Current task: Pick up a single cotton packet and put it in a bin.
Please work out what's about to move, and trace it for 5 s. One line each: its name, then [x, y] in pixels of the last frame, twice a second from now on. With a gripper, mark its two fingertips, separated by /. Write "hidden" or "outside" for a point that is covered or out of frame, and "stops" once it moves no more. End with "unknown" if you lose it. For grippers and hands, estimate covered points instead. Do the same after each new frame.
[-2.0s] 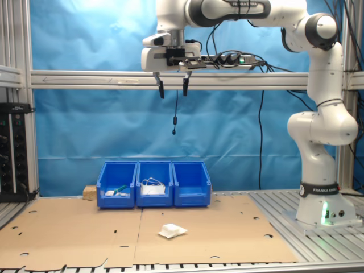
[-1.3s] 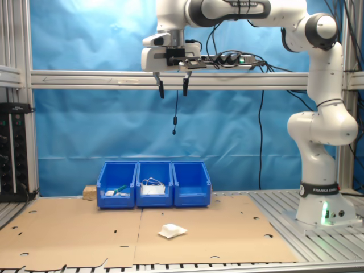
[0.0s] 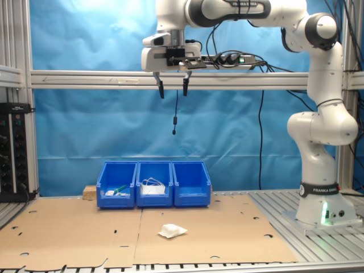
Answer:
gripper: [163, 98]/[184, 96] [163, 98]/[184, 96] [163, 98]/[184, 96] [163, 98]/[184, 96] [163, 99]/[185, 96] [166, 107]/[188, 103] [161, 124]/[182, 118] [160, 142]/[180, 135] [167, 170]/[187, 161] [168, 193]/[187, 185] [162, 213]/[181, 205]

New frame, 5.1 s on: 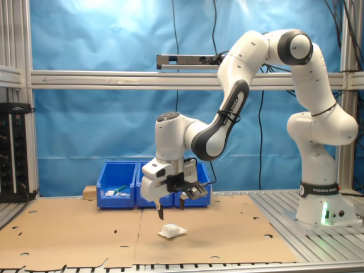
gripper: [162, 217]/[181, 209] [161, 231]/[180, 222] [160, 235]/[179, 226] [157, 234]/[176, 226] [157, 234]/[176, 226] [157, 234]/[176, 226] [157, 234]/[176, 226] [157, 234]/[176, 226] [160, 235]/[177, 228] [166, 232]/[170, 230] [166, 232]/[170, 230]

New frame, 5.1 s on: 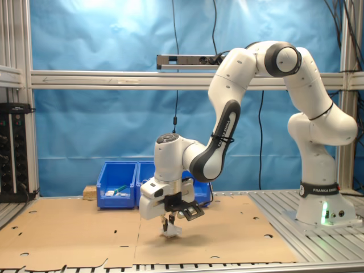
white cotton packet: [171, 230] [171, 212] [170, 195] [173, 166] [180, 151] [188, 146] [192, 145] stops
gripper: [166, 232]/[170, 230] [166, 229]/[170, 228] [166, 202]/[169, 201] [170, 168]/[173, 167] [177, 152]/[180, 151] [186, 146]/[189, 145] [190, 147]/[194, 146] stops

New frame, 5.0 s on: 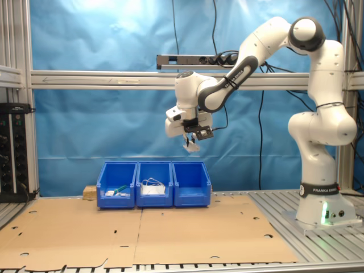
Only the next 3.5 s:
white cotton packet: [192, 147] [192, 177] [188, 191] stops

